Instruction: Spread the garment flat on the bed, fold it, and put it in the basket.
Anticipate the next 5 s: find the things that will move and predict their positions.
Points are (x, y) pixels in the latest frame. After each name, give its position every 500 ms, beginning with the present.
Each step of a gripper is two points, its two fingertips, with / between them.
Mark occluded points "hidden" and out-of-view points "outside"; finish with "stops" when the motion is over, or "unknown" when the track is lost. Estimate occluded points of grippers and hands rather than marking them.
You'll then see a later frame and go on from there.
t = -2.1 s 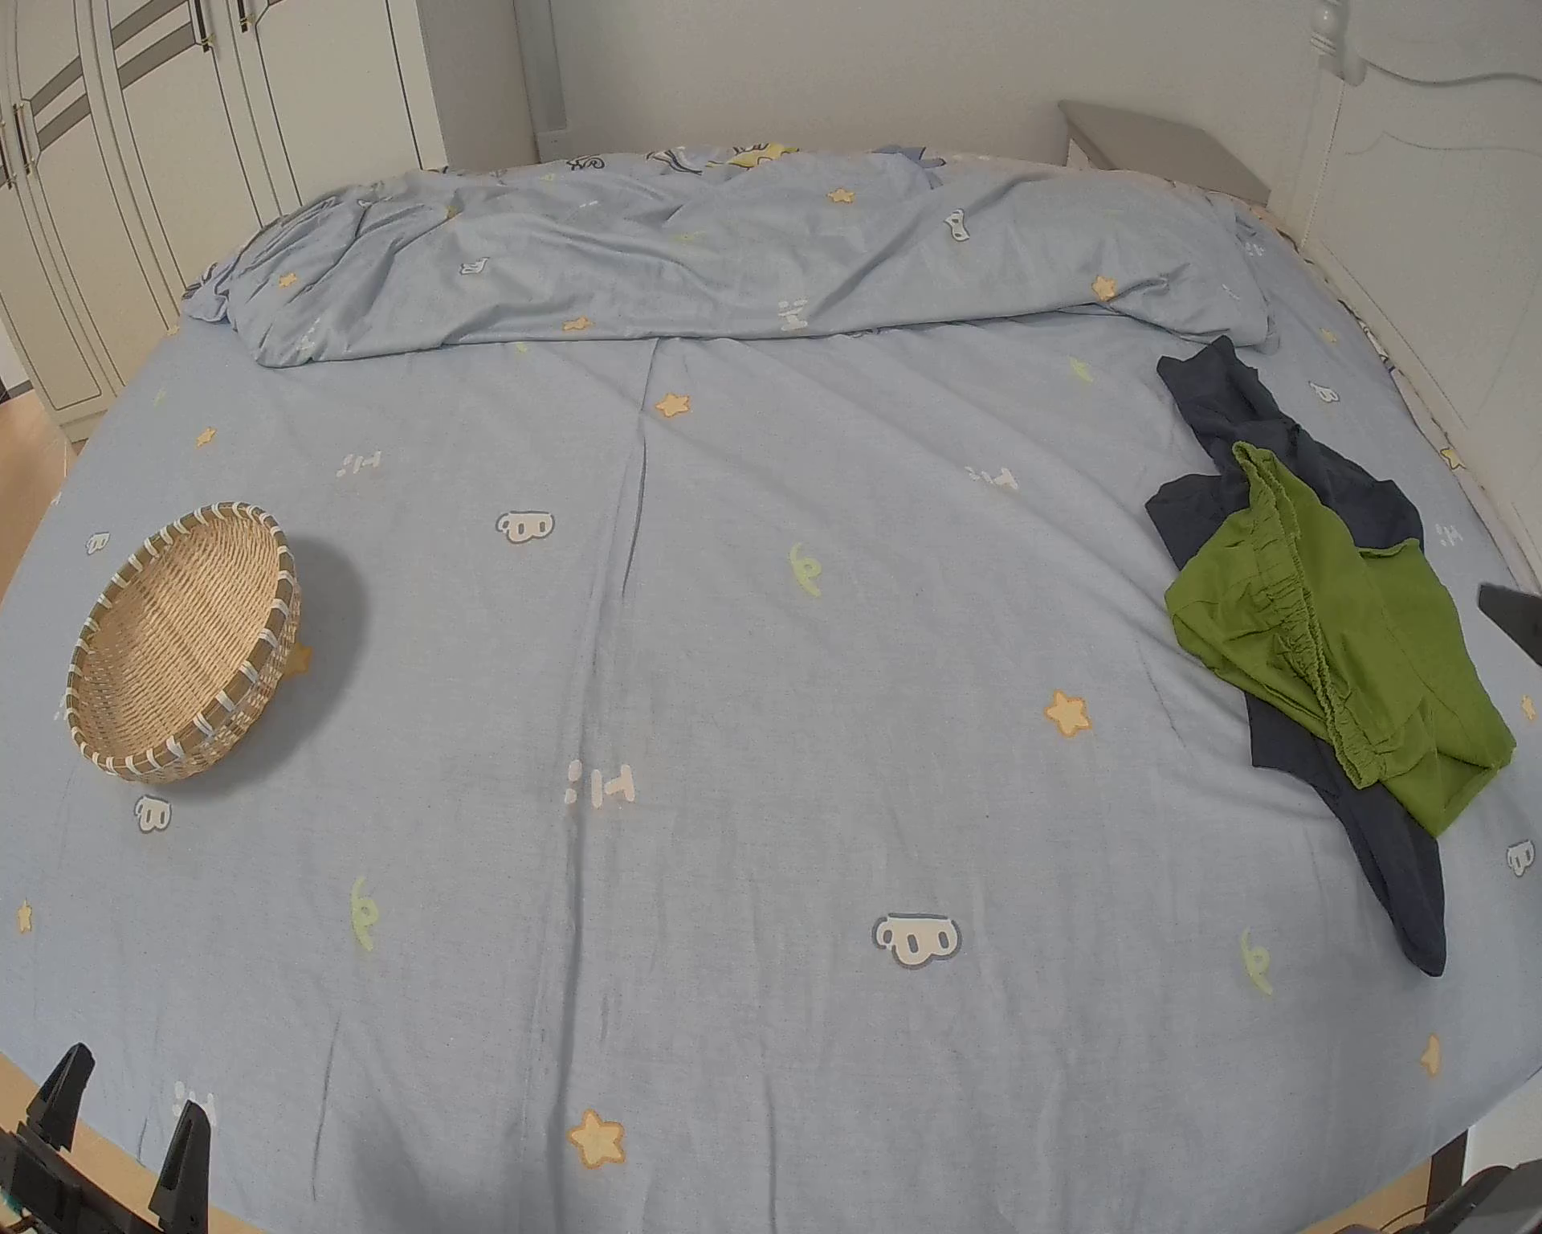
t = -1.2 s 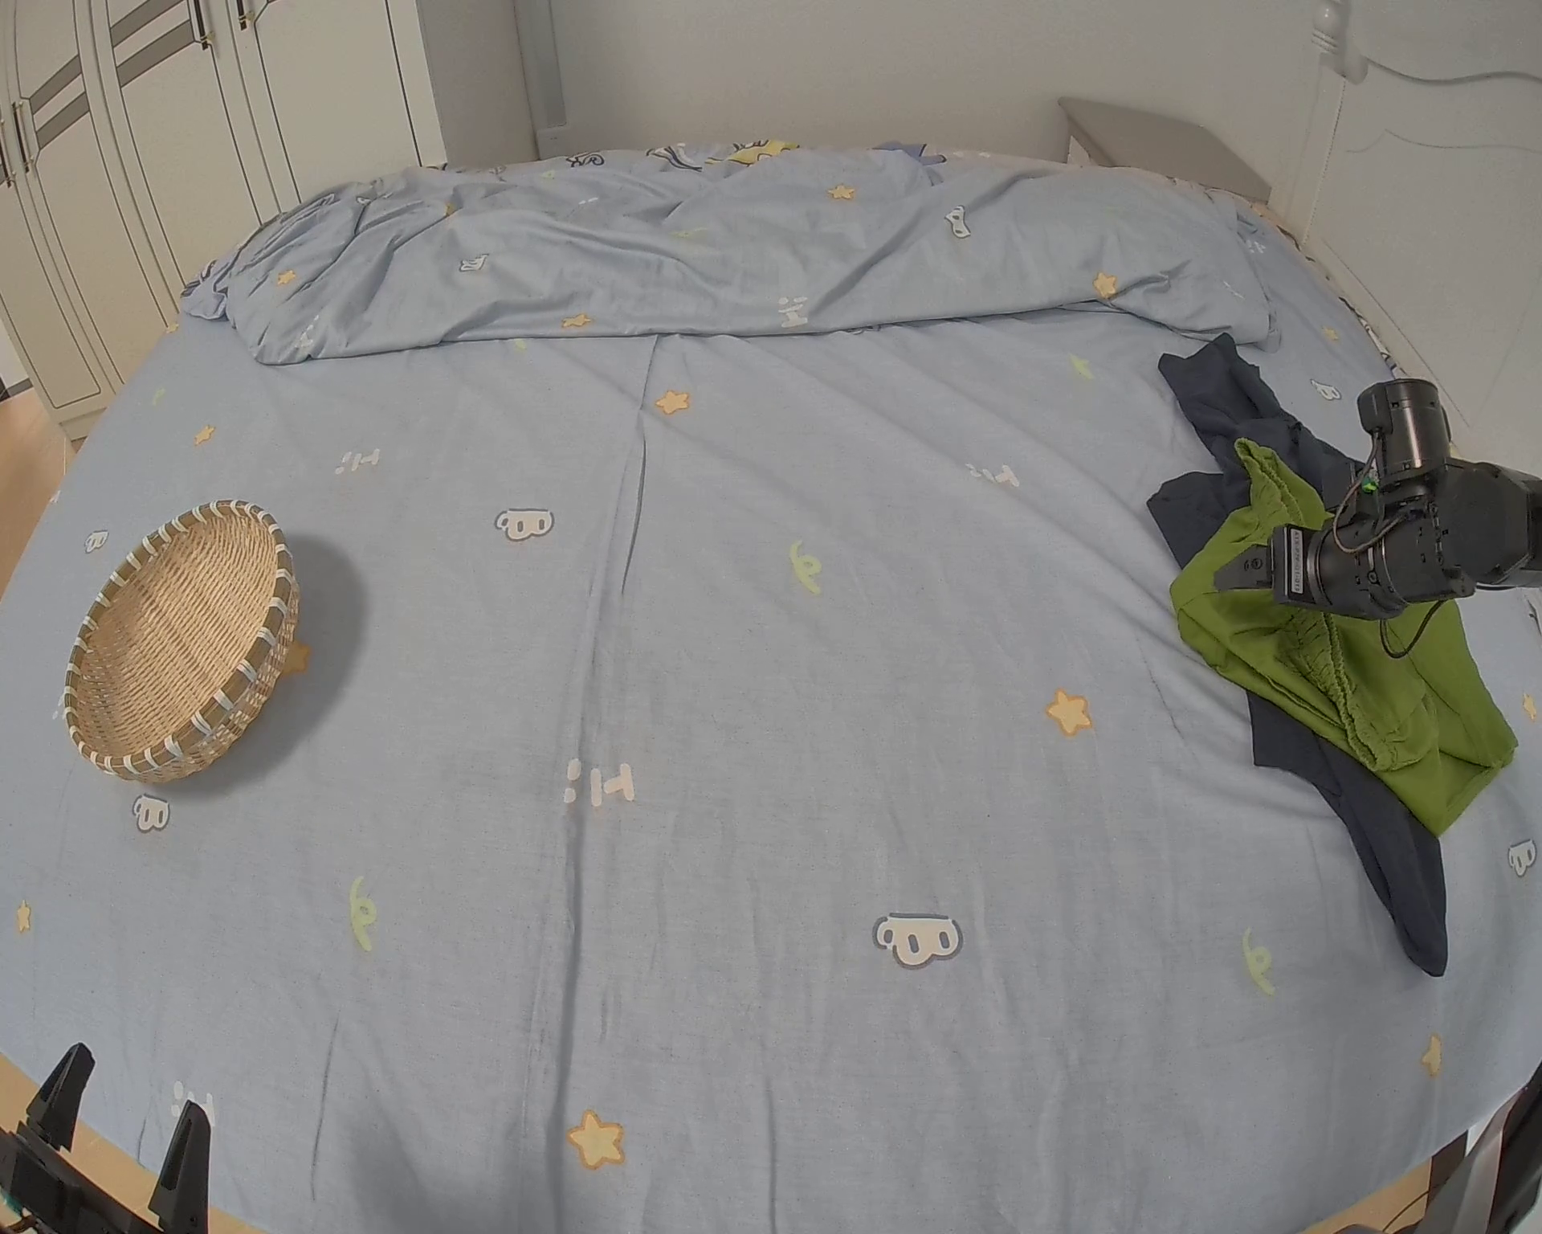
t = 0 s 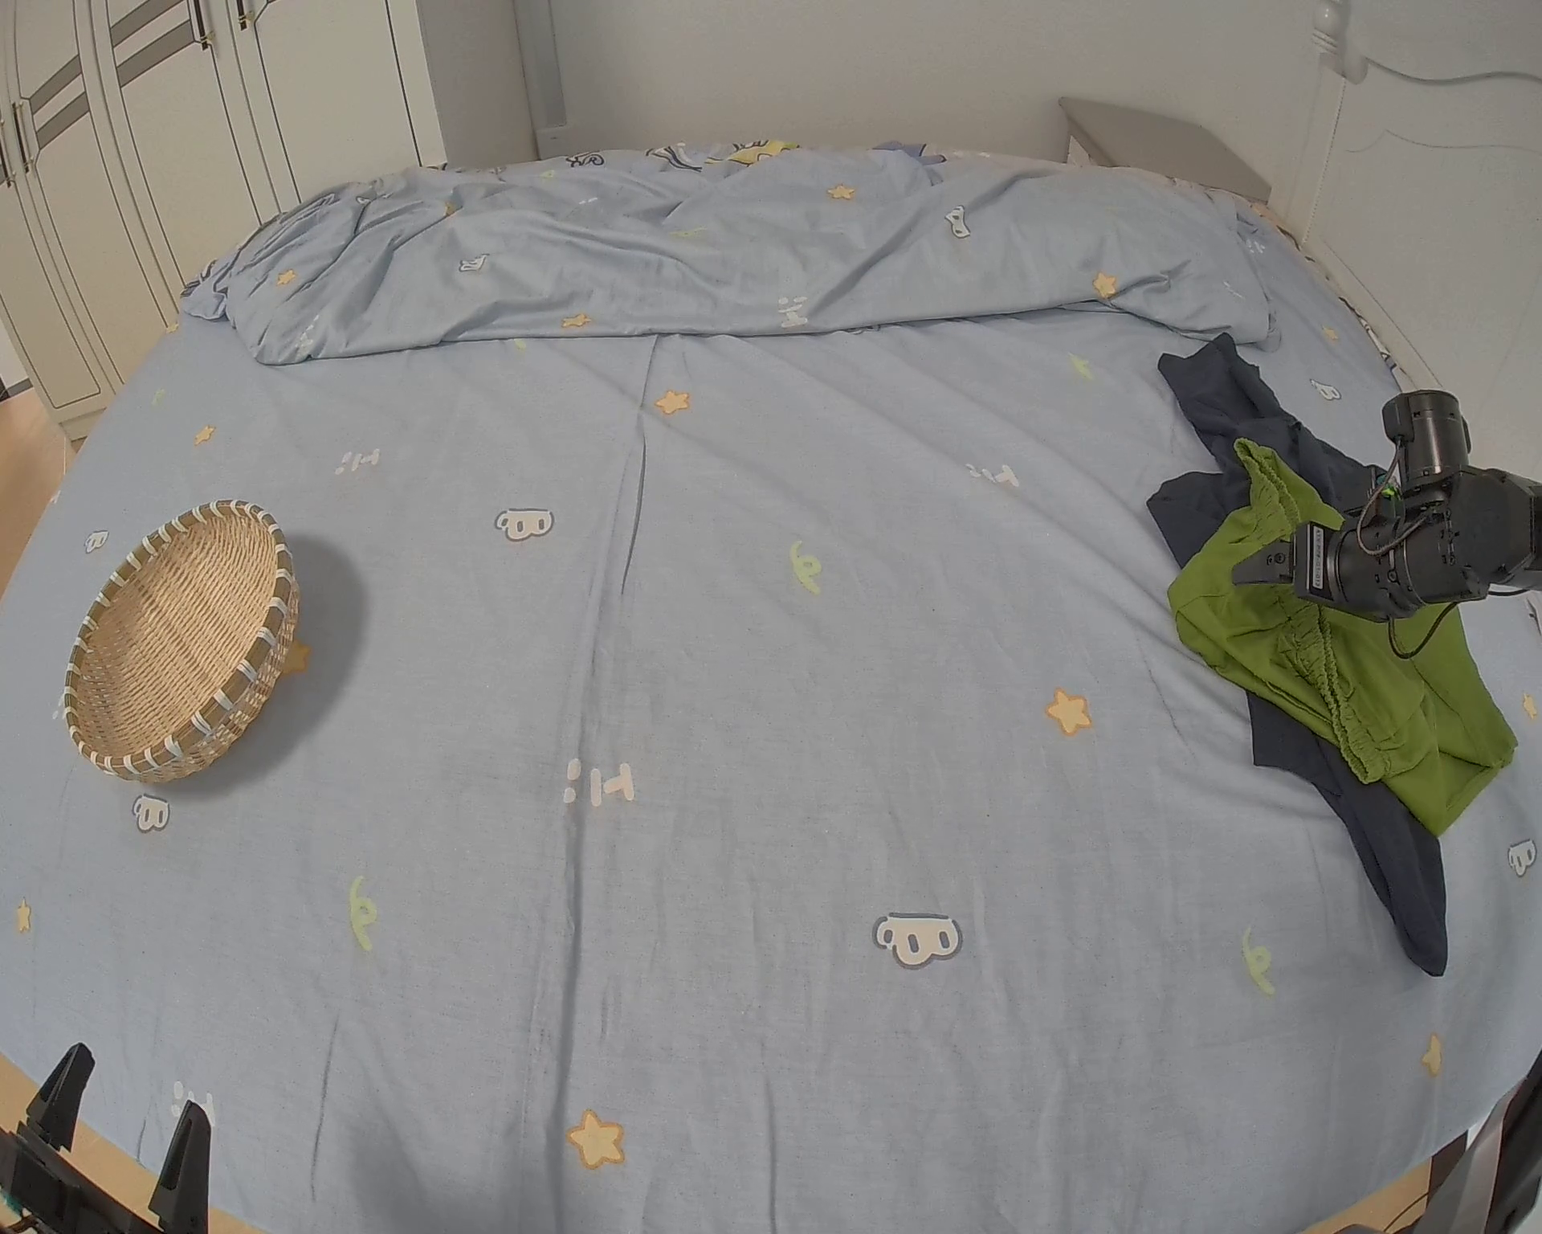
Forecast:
green shorts: (1337, 646) (1334, 639) (1326, 630) (1227, 683) (1047, 770) (935, 836) (896, 846) stops
robot's left gripper: (76, 1036)/(183, 1099) (76, 1036)/(183, 1099) (76, 1036)/(184, 1099) (76, 1036)/(183, 1099) (76, 1036)/(184, 1099) (76, 1036)/(185, 1100) (74, 1033)/(188, 1103) (35, 998)/(140, 1072) (144, 902)/(191, 987) (473, 990)/(534, 1047) (571, 1138)/(634, 1185)
robot's right gripper: (1229, 585)/(1304, 604) (1252, 587)/(1261, 590) (1231, 486)/(1241, 490) (1091, 481)/(1104, 484) (730, 595)/(755, 594) (581, 743)/(722, 717) (646, 738)/(831, 713) (1000, 623)/(1116, 658) (1079, 663)/(1179, 698) (1161, 662)/(1248, 694) (1204, 649)/(1287, 680)

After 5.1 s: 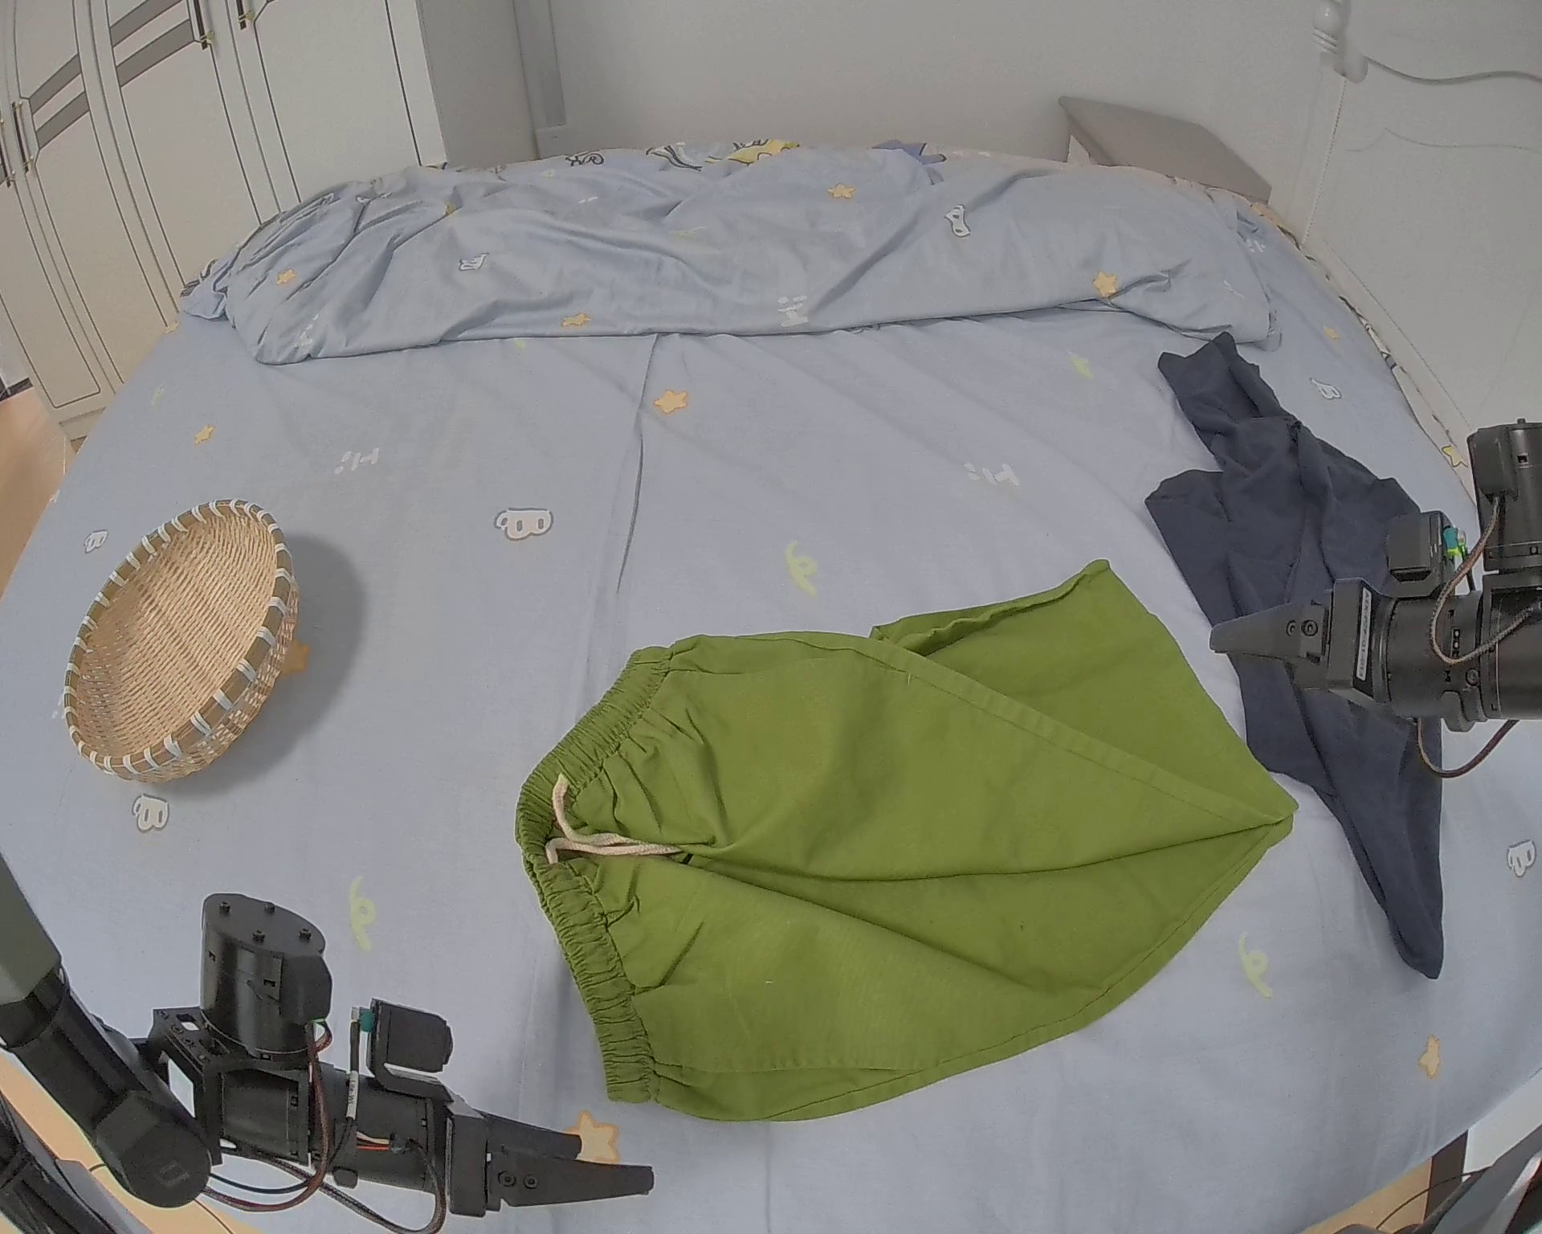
green shorts: (896, 846) (896, 846) (896, 846) (896, 846) (887, 851) (856, 860) (830, 863) (826, 863) (824, 863) (824, 864) (824, 893)
robot's left gripper: (576, 1130)/(640, 1170) (593, 1074)/(664, 1084) (607, 1041)/(679, 1044) (638, 1018)/(696, 1017) (641, 1051)/(648, 1051) (528, 1061)/(534, 1057) (474, 1045)/(480, 1042) (473, 1045)/(478, 1041) (474, 1045)/(479, 1042) (474, 1046)/(479, 1043) (469, 1057)/(474, 1054)
robot's right gripper: (1205, 648)/(1288, 680) (1204, 647)/(1287, 679) (1210, 638)/(1292, 670) (1214, 636)/(1296, 669) (1213, 640)/(1295, 673) (1216, 844)/(1284, 860) (1212, 991)/(1277, 984) (1165, 953)/(1227, 942) (1150, 919)/(1210, 909) (1168, 913)/(1192, 909) (1188, 924)/(1194, 923)

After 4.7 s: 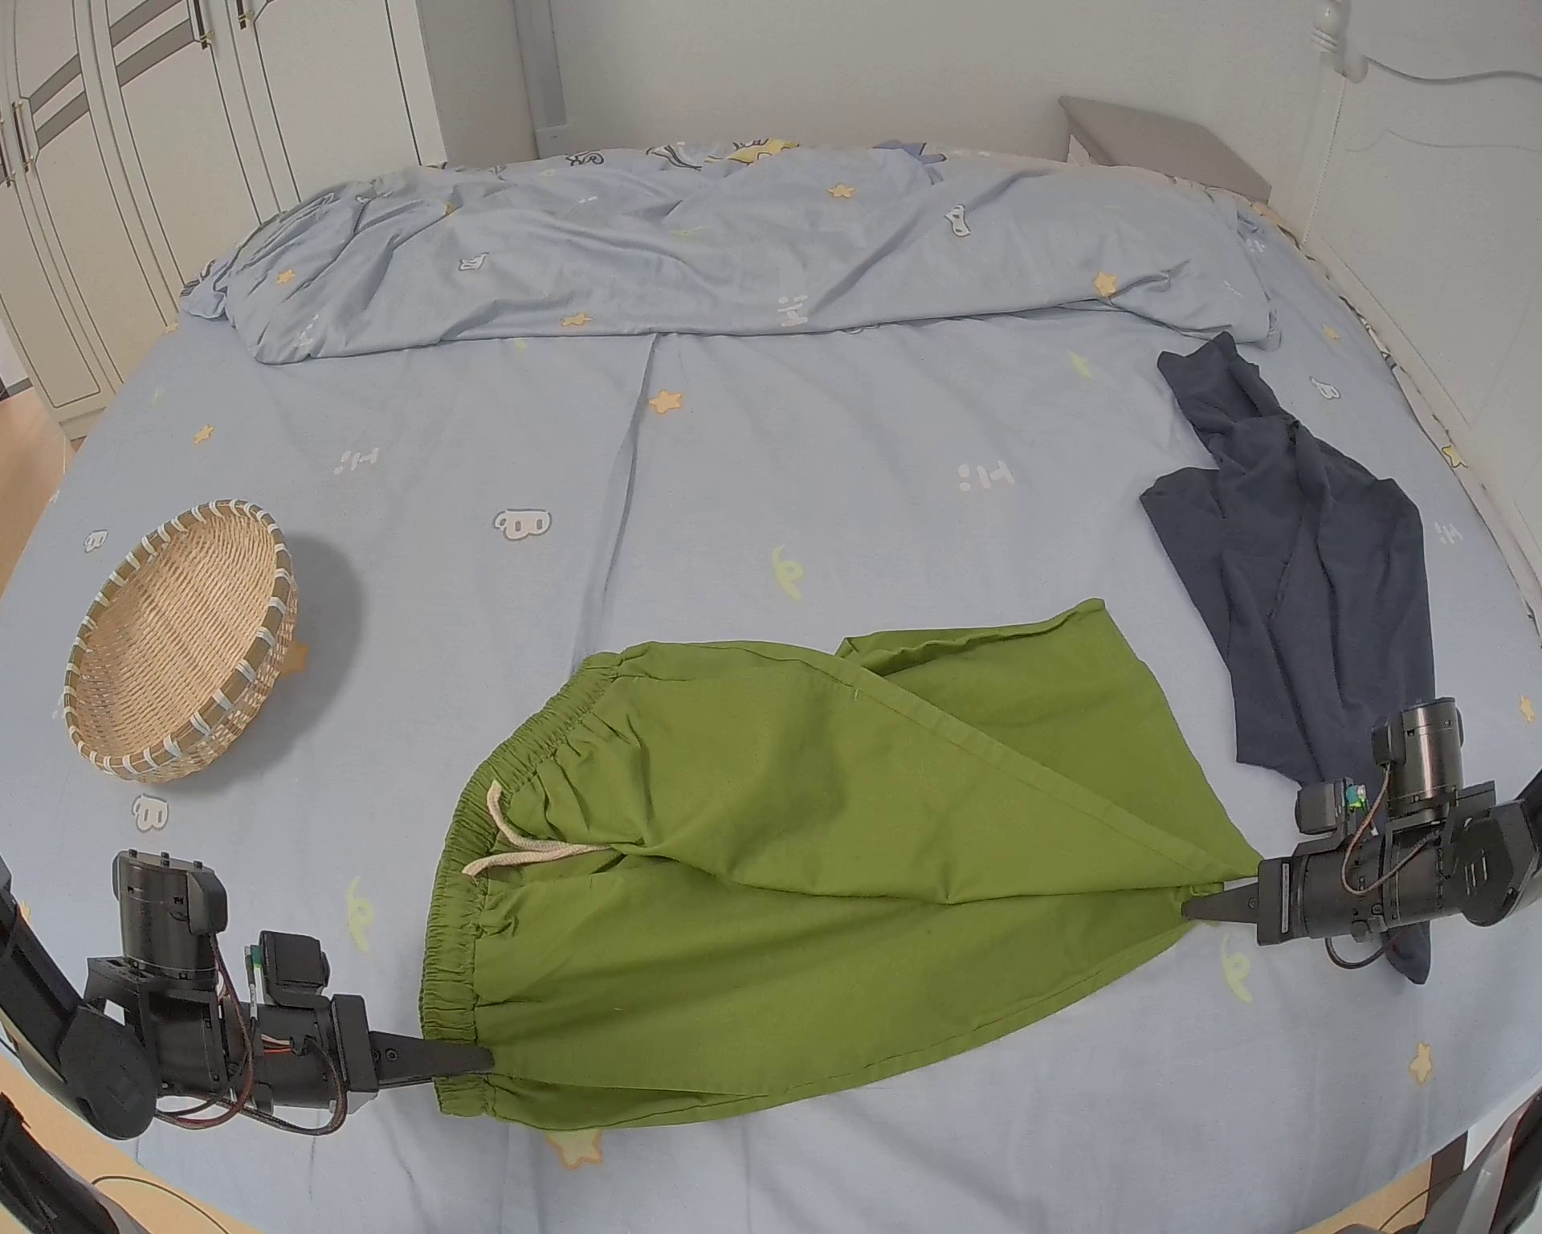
green shorts: (824, 865) (824, 911) (819, 966) (814, 998) (805, 1012) stops
robot's left gripper: (475, 1048)/(480, 1045) (457, 1096)/(463, 1092) (413, 1103)/(419, 1101) (404, 1119)/(411, 1119) (409, 1151)/(417, 1152) (382, 1144)/(442, 1148) (336, 910)/(378, 878) (446, 697)/(492, 641) (564, 721)/(619, 672) (570, 758)/(627, 713) (604, 788)/(612, 783)
robot's right gripper: (1178, 914)/(1184, 913) (1203, 974)/(1210, 972) (1215, 1110)/(1221, 1107) (1218, 1141)/(1225, 1138) (1210, 1150)/(1232, 1140) (1173, 1171)/(1245, 1133) (1220, 1048)/(1289, 1012) (1225, 836)/(1294, 811) (1198, 846)/(1270, 820) stops

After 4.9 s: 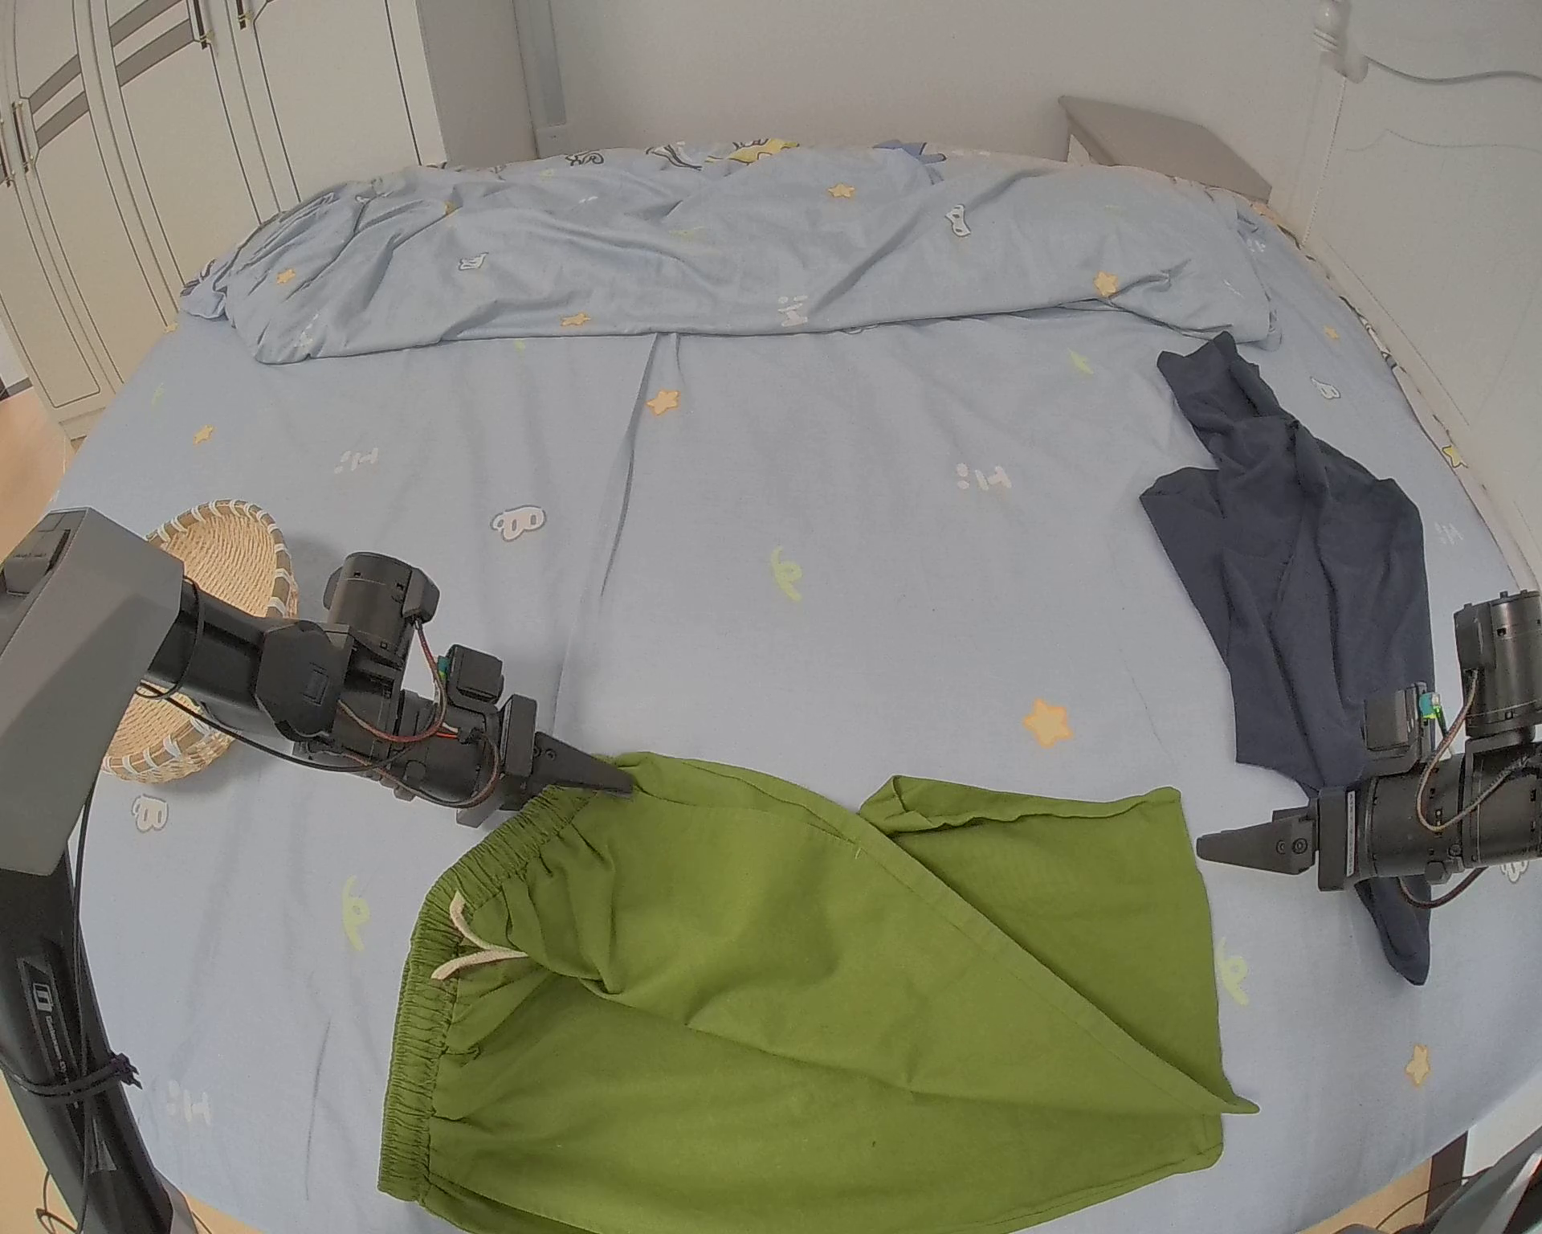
green shorts: (805, 1012) (800, 1005) (794, 995) (790, 988) (790, 988) (792, 982) (797, 968) (801, 946) (803, 914) (805, 882) (801, 856)
robot's left gripper: (595, 789)/(621, 771) (591, 760)/(598, 755) (563, 718)/(569, 713) (558, 716)/(565, 711) (555, 717)/(562, 712) (555, 717)/(562, 712) (542, 713)/(548, 708) (482, 675)/(488, 670) (440, 649)/(445, 645) (431, 628)/(437, 624) (420, 602)/(425, 599)
robot's right gripper: (1194, 852)/(1266, 826) (1195, 861)/(1268, 835) (1217, 949)/(1283, 931) (1204, 1031)/(1268, 1008) (1179, 1033)/(1242, 1010) (1202, 1025)/(1207, 1023) (1222, 915)/(1228, 913) (1325, 693)/(1331, 691) (1367, 628)/(1372, 625) (1227, 563)/(1234, 563) (1157, 486)/(1165, 486)

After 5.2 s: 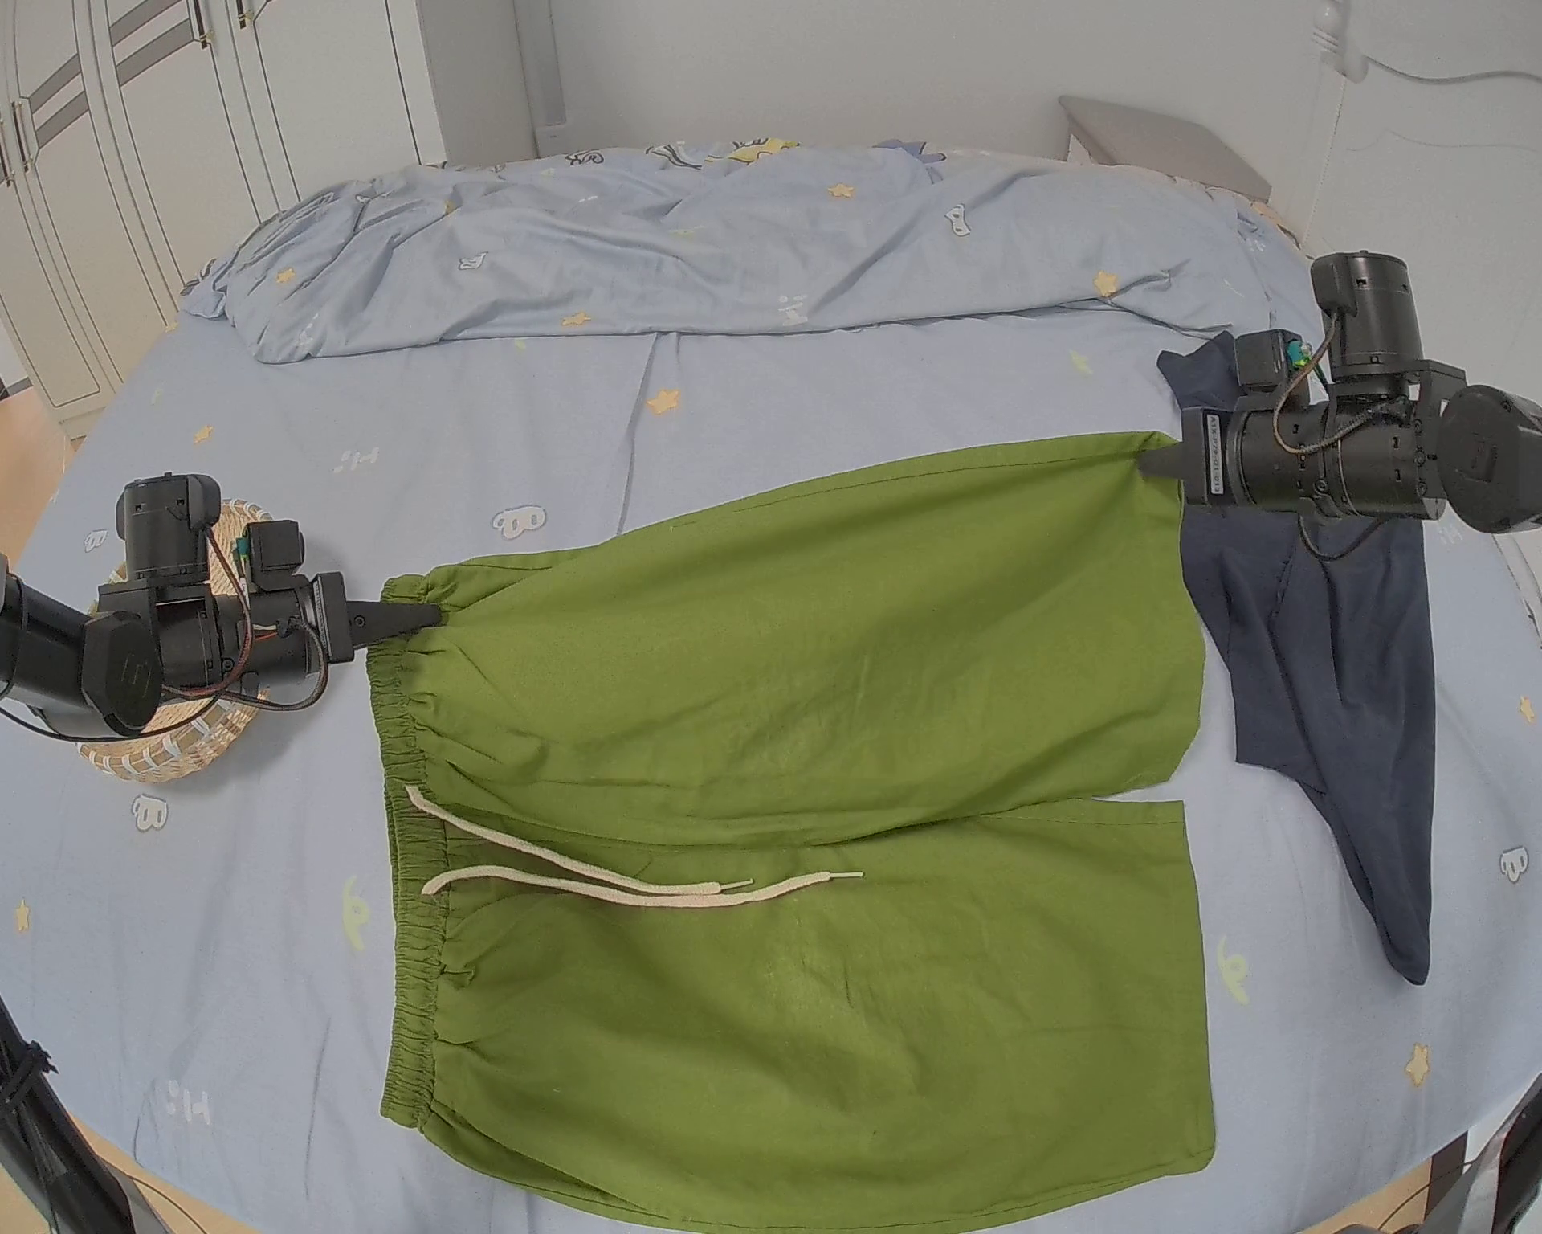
robot's left gripper: (418, 605)/(424, 601) (424, 594)/(430, 592) (421, 594)/(427, 591) (421, 605)/(429, 602) (401, 613)/(464, 591) (332, 592)/(400, 561) (342, 798)/(391, 762) (380, 1045)/(419, 1071) (389, 1074)/(423, 1077) (388, 1052)/(420, 1050) (403, 1039)/(432, 1038)
robot's right gripper: (1141, 470)/(1149, 470) (1104, 446)/(1113, 446) (1082, 476)/(1090, 475) (1059, 526)/(1070, 525) (1006, 532)/(1103, 522) (1060, 484)/(1164, 494) (1121, 712)/(1221, 713) (1173, 853)/(1263, 837) (1177, 854)/(1265, 836) (1178, 856)/(1266, 838) (1185, 979)/(1267, 953)

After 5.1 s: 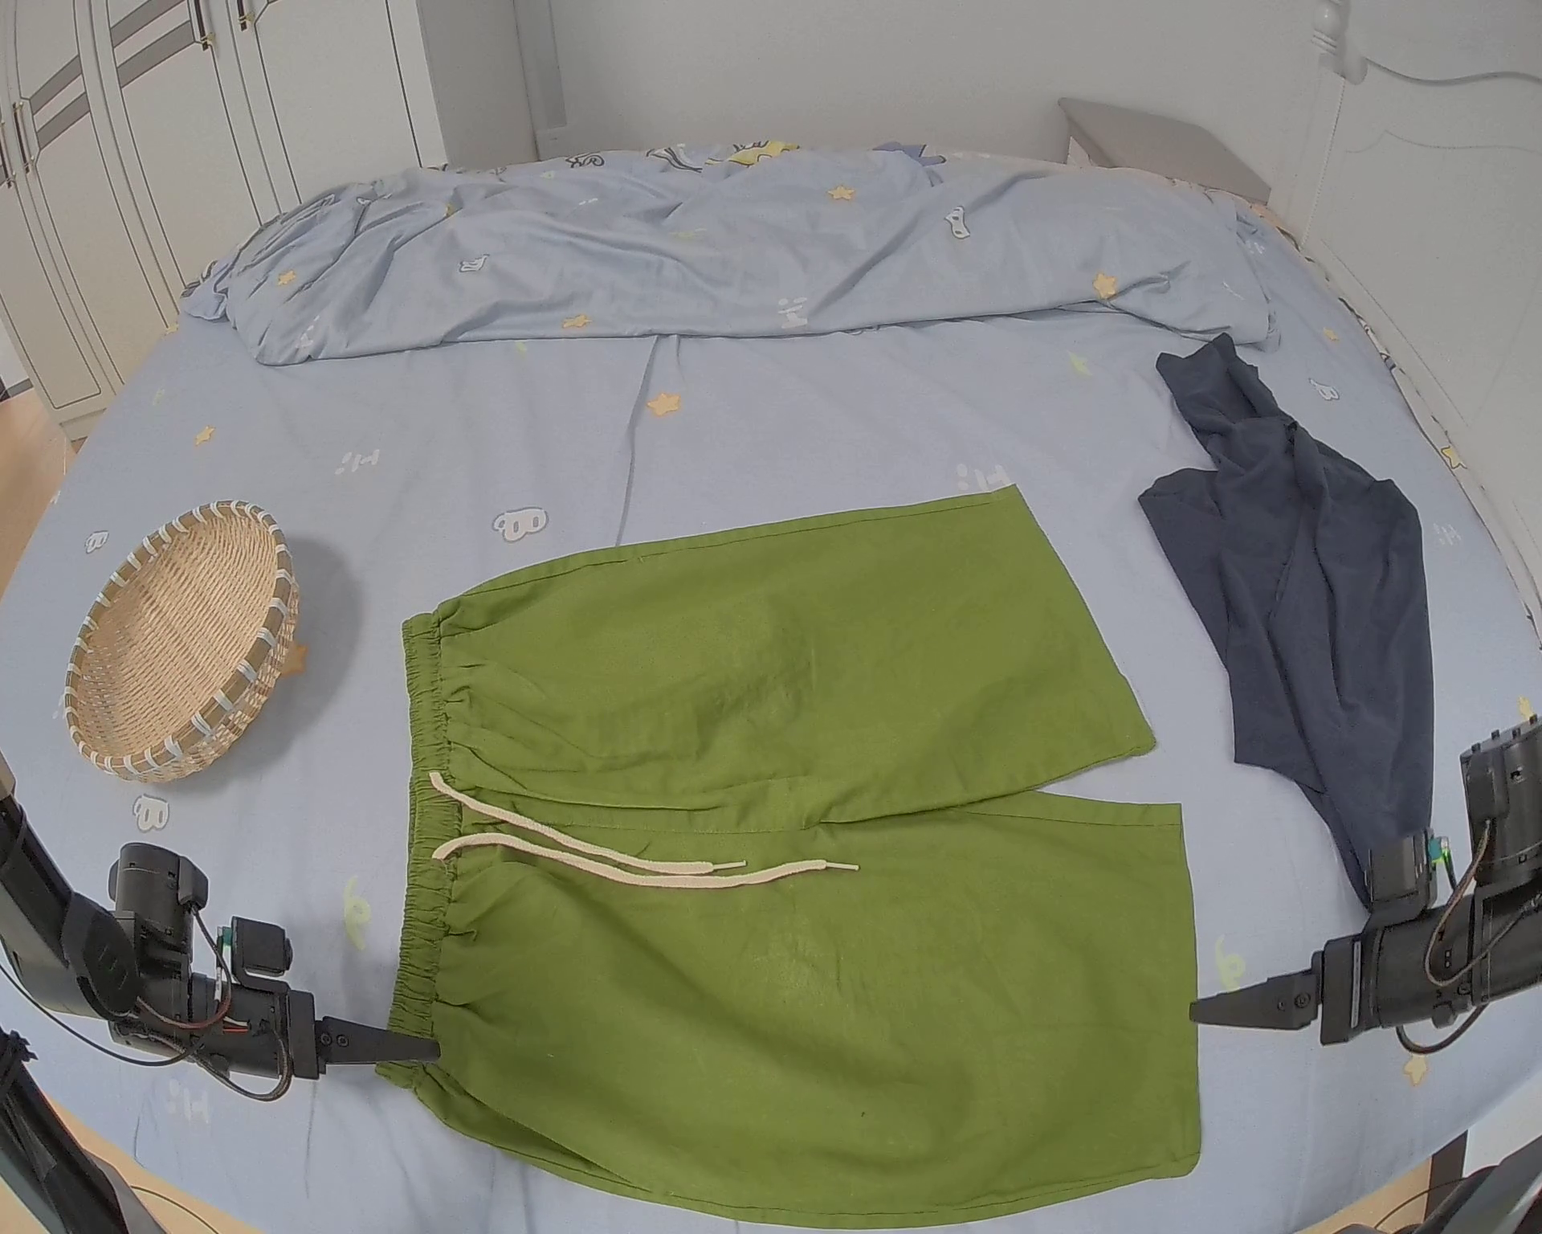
green shorts: (785, 851) (785, 851) (785, 851) (786, 853) (787, 857) (788, 862) (782, 828) (774, 777) (768, 698) (764, 680) (768, 670)
robot's left gripper: (409, 1038)/(427, 1037) (411, 1042)/(414, 1042) (402, 1039)/(405, 1039) (403, 1037)/(407, 1037) (399, 1035)/(402, 1035) (384, 1050)/(387, 1049) (367, 1041)/(369, 1037) (322, 863)/(324, 856) (329, 696)/(331, 687) (352, 637)/(355, 628) (362, 644)/(365, 636)
robot's right gripper: (1187, 1013)/(1261, 988) (1164, 1121)/(1227, 1092) (1128, 1183)/(1194, 1148) (1098, 1215)/(1165, 1173) (1121, 1200)/(1148, 1184) (1153, 1208)/(1160, 1204) (1167, 1149)/(1174, 1145) (1174, 821)/(1182, 820) (1127, 520)/(1136, 523) (1079, 594)/(1089, 596) (1063, 523)/(1073, 524)

